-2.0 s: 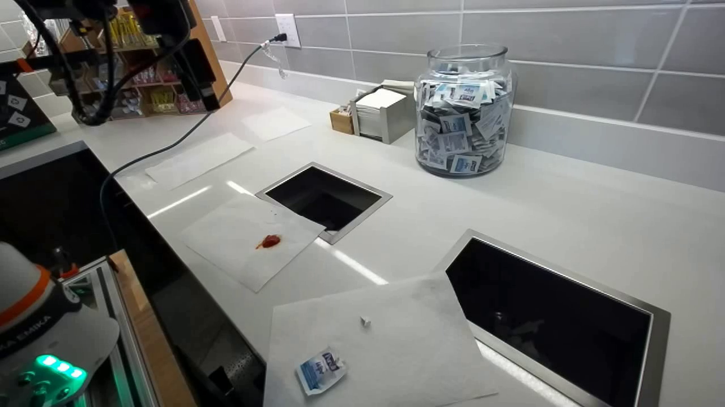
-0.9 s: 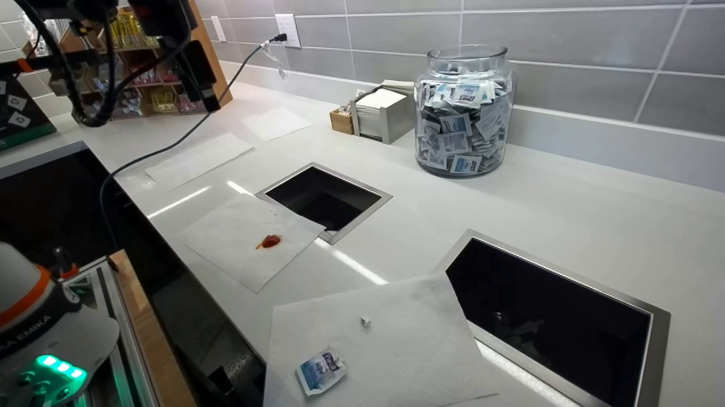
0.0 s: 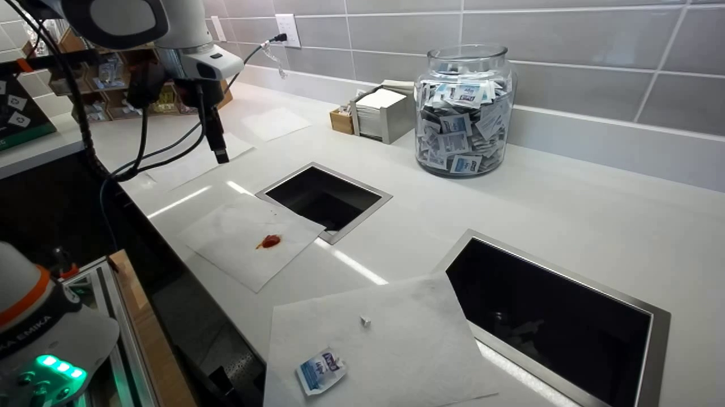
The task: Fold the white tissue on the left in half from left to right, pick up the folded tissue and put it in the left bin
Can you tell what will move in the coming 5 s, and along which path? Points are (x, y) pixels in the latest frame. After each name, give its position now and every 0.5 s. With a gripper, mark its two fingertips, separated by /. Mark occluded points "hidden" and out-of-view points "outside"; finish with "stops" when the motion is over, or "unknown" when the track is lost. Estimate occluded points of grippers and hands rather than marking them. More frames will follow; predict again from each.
white tissue with red stain: (253, 239) (253, 239) (253, 239) (253, 239) (253, 238) (253, 235) (252, 232) (252, 227) (251, 222) stops
gripper: (225, 162)/(219, 143) (233, 185)/(231, 166) (236, 189)/(234, 170) (237, 199)/(238, 178) (238, 211)/(240, 190) (241, 208)/(242, 194) (242, 207)/(243, 193) (243, 197)/(243, 196) (242, 191)/(242, 190) (235, 185)/(235, 185) (236, 183)/(236, 183)

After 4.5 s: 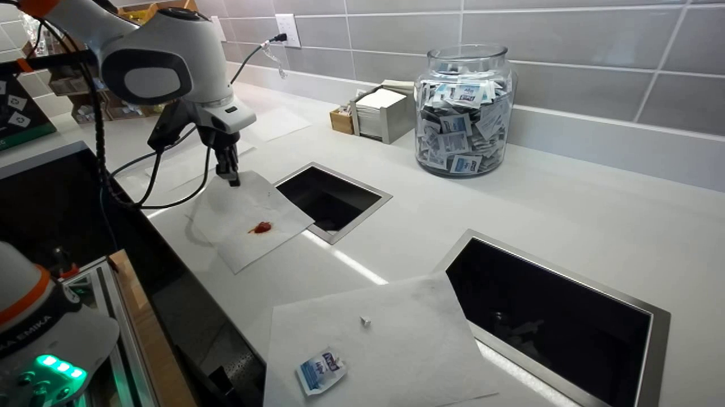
white tissue with red stain: (248, 219) (249, 218) (256, 218) (259, 219) (259, 222) (259, 224) (259, 226) stops
gripper: (236, 185)/(236, 185) (236, 183)/(236, 183) (247, 181)/(247, 181) (258, 185)/(258, 185) (265, 194)/(265, 194) (269, 204)/(269, 204) (270, 207)/(270, 207) (269, 216)/(269, 215) (270, 230)/(270, 230) (271, 232)/(271, 231) (271, 239)/(272, 228)

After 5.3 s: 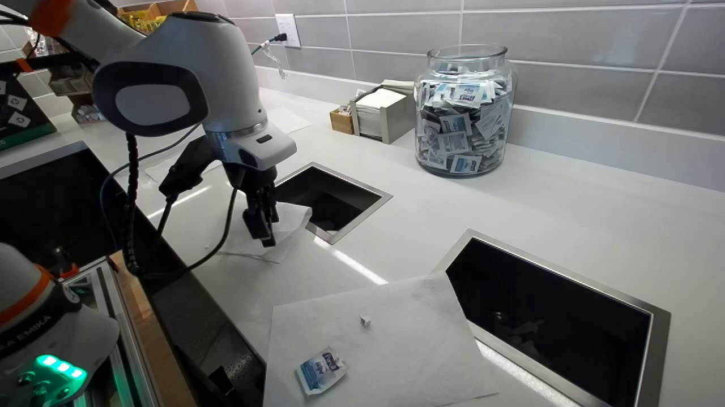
gripper: (271, 244)/(273, 223) (272, 246)/(276, 222) (268, 234)/(275, 204) (265, 217)/(270, 189) (262, 215)/(267, 189) (270, 235)/(277, 205) (277, 245)/(282, 224) (285, 245)/(285, 243) (285, 243)/(287, 231) (271, 225)/(273, 199) (273, 231)/(271, 202)

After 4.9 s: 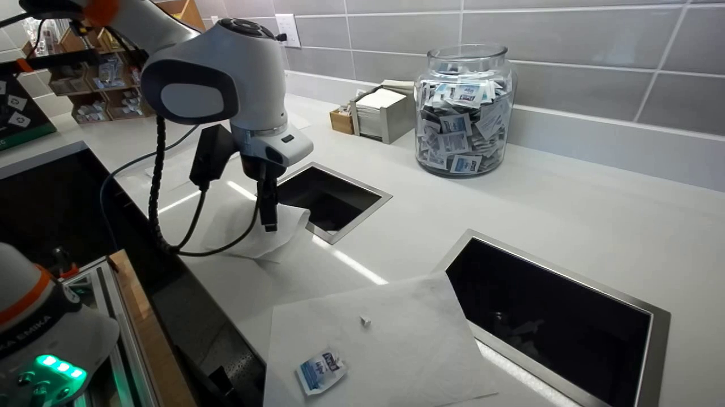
white tissue with red stain: (259, 231) (259, 229) (258, 227) (260, 221) (268, 207) (277, 193) (289, 183) (305, 176) (317, 177) (320, 172) (317, 181)
gripper: (272, 230)/(270, 201) (274, 238)/(271, 211) (273, 230)/(272, 220) (273, 223)/(273, 223) (276, 218)/(276, 218) (288, 193)/(288, 192) (310, 172)/(310, 172) (323, 166)/(323, 165) (332, 177)/(332, 172) (333, 186)/(335, 162) (325, 204)/(331, 175)

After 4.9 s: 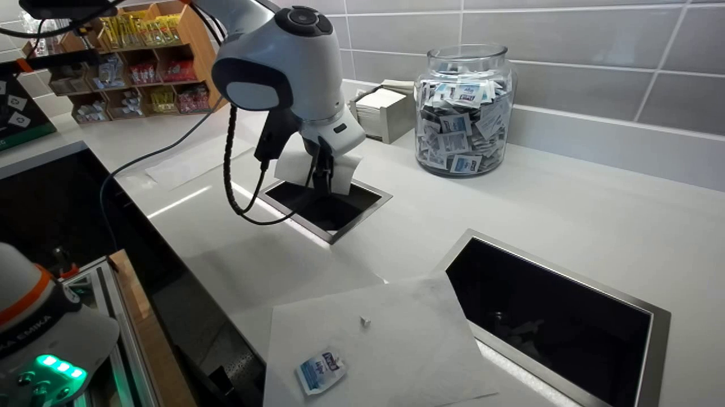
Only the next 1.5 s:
white tissue with red stain: (317, 172) (318, 204) (319, 222) (320, 227)
gripper: (327, 196)/(332, 166) (319, 225)/(325, 198) (321, 229)/(321, 207) (328, 213)/(324, 193)

